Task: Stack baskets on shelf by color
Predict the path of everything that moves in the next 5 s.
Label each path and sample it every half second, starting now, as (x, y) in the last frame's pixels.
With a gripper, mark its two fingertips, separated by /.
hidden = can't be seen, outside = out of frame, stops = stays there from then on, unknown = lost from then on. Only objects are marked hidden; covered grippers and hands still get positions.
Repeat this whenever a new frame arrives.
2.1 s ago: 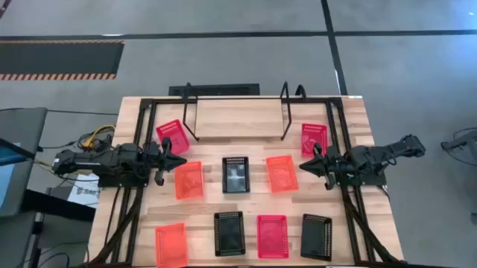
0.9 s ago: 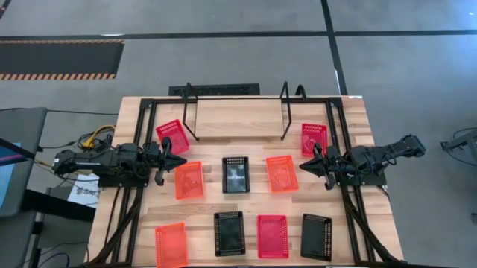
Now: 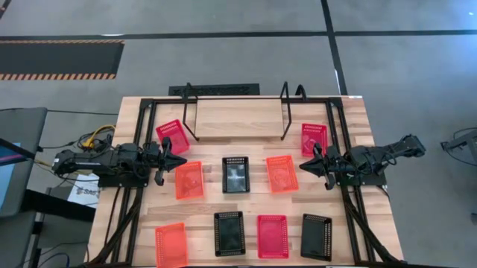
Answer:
robot's left gripper: (187, 161)/(187, 161) (187, 159)/(187, 159) (186, 150)/(186, 150) (185, 143)/(185, 143) (184, 140)/(184, 140) (184, 140)/(184, 140) (184, 140)/(184, 140) stops
robot's right gripper: (301, 168)/(300, 166) (301, 168)/(300, 166) (307, 151)/(306, 150) (318, 137)/(317, 136) (317, 121)/(318, 120) (326, 139)/(336, 138) (324, 142)/(333, 143) (315, 144)/(325, 145) (299, 138)/(308, 139) (303, 138)/(313, 138) (318, 146)/(328, 147)

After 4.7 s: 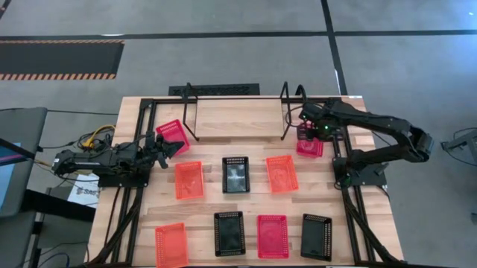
pink plastic basket: (310, 140) (310, 140) (310, 140) (311, 128) (301, 112) (263, 95) (237, 103) (226, 105) (227, 111) (240, 114) (251, 110)
robot's right gripper: (311, 141)/(322, 142) (315, 147)/(325, 148) (319, 150)/(325, 150) (325, 147)/(325, 147) (323, 112)/(323, 112) (273, 102)/(273, 102) (241, 111)/(241, 111) (234, 106)/(234, 106) (241, 123)/(241, 123) (256, 120)/(256, 120) (262, 118)/(262, 118)

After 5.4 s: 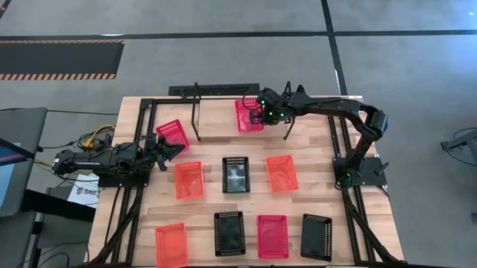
pink plastic basket: (249, 115) (245, 115) (244, 115) (244, 115) (245, 118) (246, 119) (247, 119) (248, 119) (252, 118) (256, 116) (260, 116)
robot's right gripper: (259, 121)/(261, 121) (249, 117)/(256, 117) (247, 114)/(255, 114) (244, 112)/(244, 112) (247, 128)/(247, 128) (257, 119)/(257, 119) (230, 113)/(230, 113) (221, 128)/(221, 128) (228, 122)/(228, 122) (239, 108)/(239, 108) (244, 108)/(244, 108)

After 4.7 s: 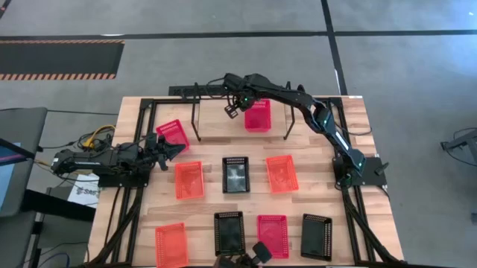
robot's right gripper: (242, 107)/(242, 107) (240, 110)/(240, 110) (241, 119)/(241, 119) (244, 126)/(244, 126) (244, 129)/(244, 129) (249, 128)/(249, 128) (252, 138)/(252, 138) (278, 154)/(278, 153) (294, 172)/(301, 171) (291, 176)/(301, 174) (288, 176)/(294, 175)

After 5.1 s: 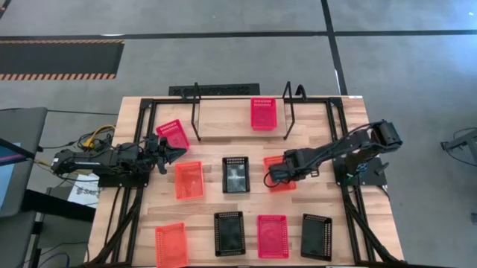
orange plastic basket: (279, 173) (269, 168) (239, 130) (233, 120) (233, 117) (233, 115) (235, 116) (235, 116) (235, 116) (233, 116) (231, 118)
robot's right gripper: (290, 176)/(293, 175) (280, 167)/(280, 167) (251, 126)/(251, 126) (232, 119)/(232, 119) (237, 115)/(237, 115) (243, 115)/(243, 115) (249, 118)/(249, 118) (243, 116)/(244, 116) (244, 115)/(244, 115) (243, 116)/(243, 116) (240, 118)/(240, 118)

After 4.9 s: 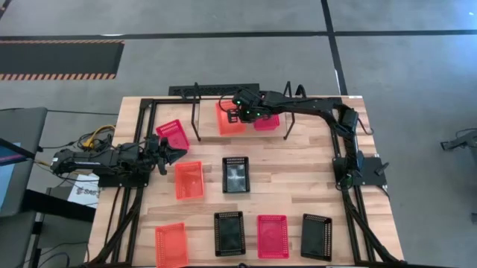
robot's right gripper: (239, 118)/(239, 118) (241, 119)/(242, 119) (241, 117)/(244, 117) (241, 109)/(244, 108) (229, 108)/(229, 107) (231, 112)/(231, 112) (230, 115)/(230, 115) (224, 120)/(224, 120) (209, 118)/(209, 118) (215, 120)/(215, 120) (213, 118)/(213, 118)

